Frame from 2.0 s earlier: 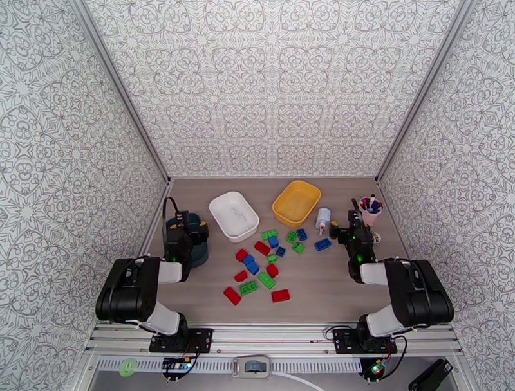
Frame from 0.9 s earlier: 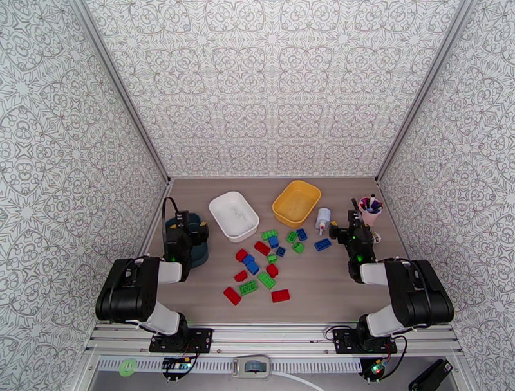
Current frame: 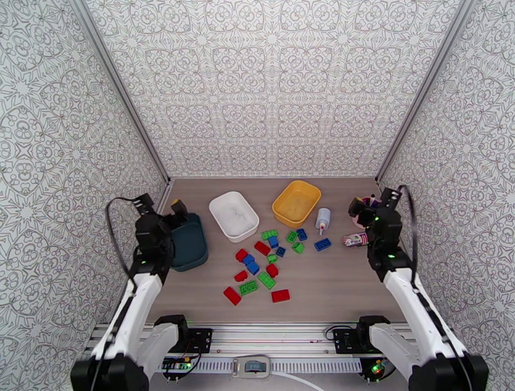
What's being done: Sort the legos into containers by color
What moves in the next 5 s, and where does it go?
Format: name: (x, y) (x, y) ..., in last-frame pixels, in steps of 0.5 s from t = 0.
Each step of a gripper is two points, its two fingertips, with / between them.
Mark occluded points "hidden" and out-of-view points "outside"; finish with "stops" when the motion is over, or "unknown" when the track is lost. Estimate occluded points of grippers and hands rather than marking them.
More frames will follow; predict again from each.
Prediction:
long red brick: (232, 295) (232, 295) (232, 295) (234, 295) (234, 295) (234, 296) (230, 297) (219, 281) (185, 250) (191, 247) (192, 246)
left gripper: (150, 208)/(176, 201) (171, 243)/(198, 230) (200, 294)/(221, 280) (219, 303)/(236, 288) (224, 301)/(240, 288) (225, 300)/(239, 290) (224, 298)/(236, 291) (212, 282)/(224, 275) (178, 254)/(185, 243) (175, 256)/(191, 234) (199, 256)/(216, 237)
right gripper: (357, 199)/(385, 205) (341, 225)/(366, 237) (302, 256)/(323, 265) (290, 260)/(310, 270) (290, 260)/(310, 270) (291, 260)/(310, 270) (291, 259)/(310, 269) (283, 256)/(303, 266) (261, 259)/(281, 269) (259, 263)/(279, 272) (269, 259)/(288, 269)

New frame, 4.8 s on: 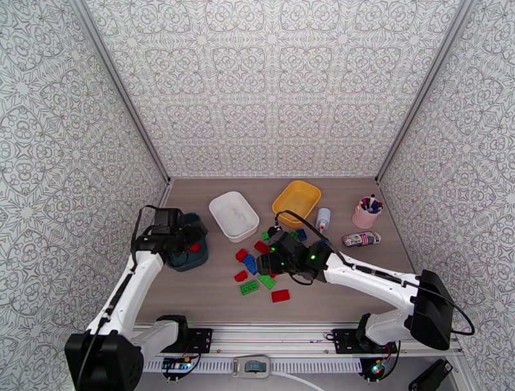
left gripper: (185, 253)/(203, 232) (219, 261)/(237, 246) (251, 286)/(266, 272) (270, 298)/(283, 283) (279, 301)/(287, 285) (280, 299)/(284, 289) (275, 290)/(279, 279) (252, 273)/(256, 262) (219, 258)/(227, 248) (212, 255)/(224, 243) (205, 253)/(222, 239)
right gripper: (261, 261)/(280, 271) (281, 254)/(300, 265) (302, 257)/(321, 267) (312, 259)/(332, 270) (316, 262)/(336, 273) (317, 263)/(337, 274) (309, 261)/(328, 272) (289, 258)/(308, 268) (273, 254)/(292, 264) (279, 248)/(299, 258) (286, 242)/(306, 253)

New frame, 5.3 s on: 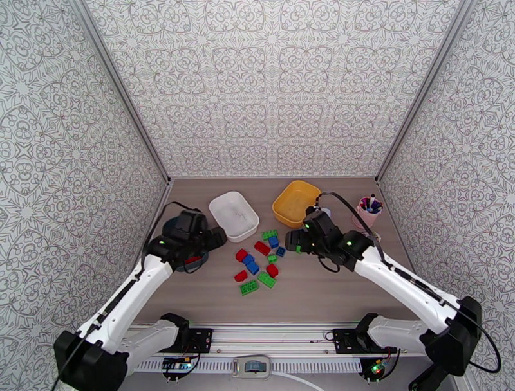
small rounded red brick: (241, 276) hidden hidden hidden hidden hidden hidden hidden hidden (242, 273) (227, 262)
left gripper: (201, 251)/(220, 237) (226, 266)/(242, 252) (235, 279)/(249, 265) (240, 285)/(251, 270) (242, 286)/(252, 271) (243, 287)/(252, 271) (244, 286)/(253, 271) (244, 283)/(251, 270) (241, 280)/(246, 270) (239, 276)/(244, 268) (224, 265)/(229, 256)
right gripper: (290, 238)/(311, 249) (296, 240)/(317, 251) (300, 244)/(320, 255) (299, 246)/(319, 257) (298, 248)/(318, 259) (297, 248)/(317, 259) (296, 249)/(316, 260) (295, 250)/(315, 261) (295, 250)/(315, 261) (295, 250)/(315, 261) (281, 252)/(301, 262)

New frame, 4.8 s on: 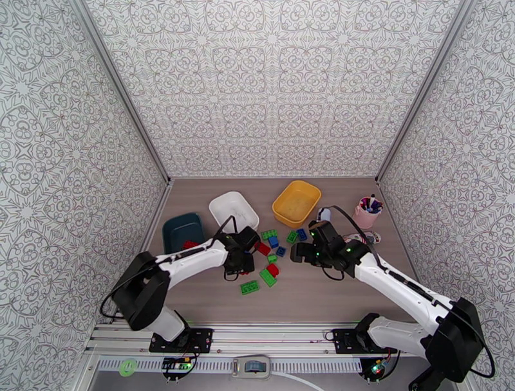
small rounded red brick: (242, 270) (204, 249) (188, 253) (188, 253) hidden hidden hidden hidden hidden (188, 253) hidden
square red brick: hidden (237, 249) (237, 249) (237, 249) hidden (237, 249) (237, 249) (239, 250) hidden (181, 249) hidden
left gripper: (240, 274)/(245, 265) (200, 253)/(206, 244) (171, 249)/(190, 233) (195, 247)/(214, 233) (220, 251)/(237, 240) (228, 254)/(243, 243) (231, 253)/(241, 245) (233, 253)/(244, 245) (217, 247)/(227, 239) (176, 257)/(193, 240) (196, 254)/(215, 240)
right gripper: (295, 250)/(315, 261) (262, 254)/(281, 264) (260, 256)/(278, 265) (270, 257)/(288, 265) (276, 256)/(294, 265) (280, 255)/(299, 264) (281, 255)/(299, 264) (281, 255)/(299, 264) (278, 256)/(296, 265) (269, 261)/(286, 268) (270, 262)/(287, 269)

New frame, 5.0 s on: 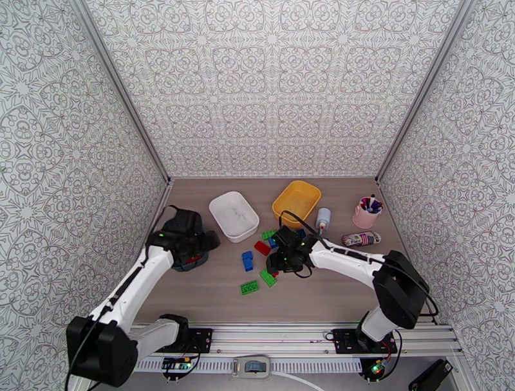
long red brick: (262, 248) (262, 248) (262, 248) (262, 248) (262, 249) (262, 250) hidden (194, 242) (193, 242) hidden (194, 241)
left gripper: (196, 254)/(215, 240) (237, 264)/(252, 253) (245, 260)/(259, 249) (253, 256)/(265, 245) (259, 254)/(267, 244) (258, 253)/(266, 245) (236, 240)/(243, 231) (191, 244)/(199, 234) (191, 248)/(207, 233) (242, 257)/(257, 246) (266, 271)/(280, 262)
right gripper: (270, 262)/(287, 269) (280, 257)/(298, 265) (285, 258)/(303, 266) (289, 259)/(308, 267) (292, 259)/(311, 268) (293, 259)/(311, 268) (289, 258)/(308, 267) (279, 258)/(298, 267) (279, 259)/(297, 267) (293, 254)/(311, 263) (303, 261)/(321, 271)

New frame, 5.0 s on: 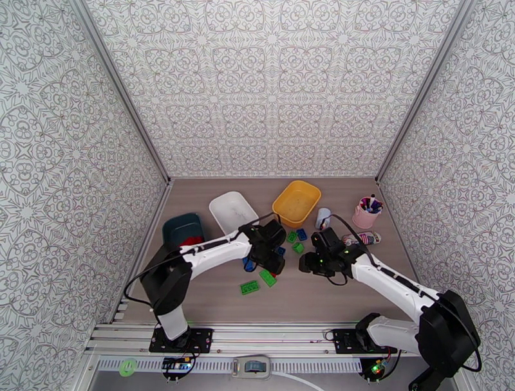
square red brick: (272, 270) (274, 271) hidden hidden hidden (184, 247) (188, 257) hidden hidden (188, 257) hidden
left gripper: (266, 271)/(280, 262) (269, 274)/(279, 266) (268, 267)/(278, 260) (267, 260)/(277, 253) (231, 247)/(241, 239) (176, 250)/(191, 237) (172, 250)/(193, 228) (225, 254)/(243, 242) (217, 269)/(237, 254) (214, 274)/(233, 259) (213, 275)/(233, 260)
right gripper: (303, 261)/(321, 271) (303, 261)/(321, 271) (300, 258)/(318, 269) (297, 256)/(316, 266) (272, 255)/(290, 264) (258, 257)/(276, 264) (270, 254)/(289, 263) (274, 259)/(291, 265) (264, 282)/(280, 276) (262, 282)/(277, 274) (263, 282)/(274, 274)

